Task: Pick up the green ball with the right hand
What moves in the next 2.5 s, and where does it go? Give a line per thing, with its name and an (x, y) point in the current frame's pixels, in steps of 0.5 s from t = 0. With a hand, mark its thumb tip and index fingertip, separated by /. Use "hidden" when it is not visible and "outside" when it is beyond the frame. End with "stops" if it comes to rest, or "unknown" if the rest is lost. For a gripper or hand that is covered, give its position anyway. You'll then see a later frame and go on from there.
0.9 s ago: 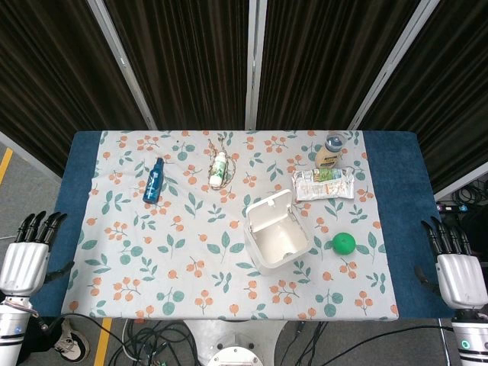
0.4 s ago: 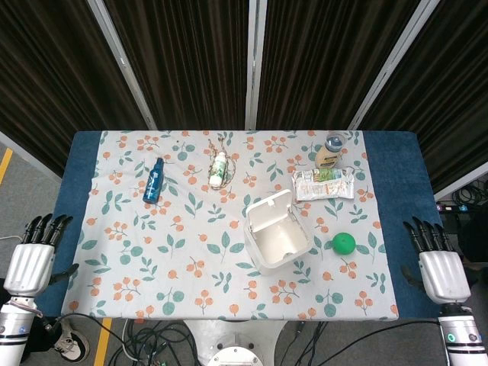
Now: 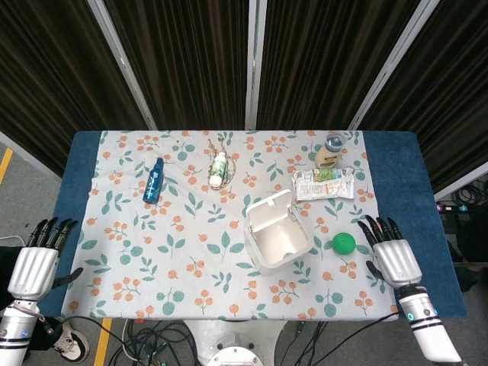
green ball: (344, 243) (344, 243) (342, 242) (341, 227) (301, 234) (271, 236)
right robot hand: (368, 262)/(358, 222) (346, 256)/(333, 220) (344, 254)/(334, 228) (343, 241)/(331, 211) (307, 247)/(289, 220) (299, 251)/(274, 215)

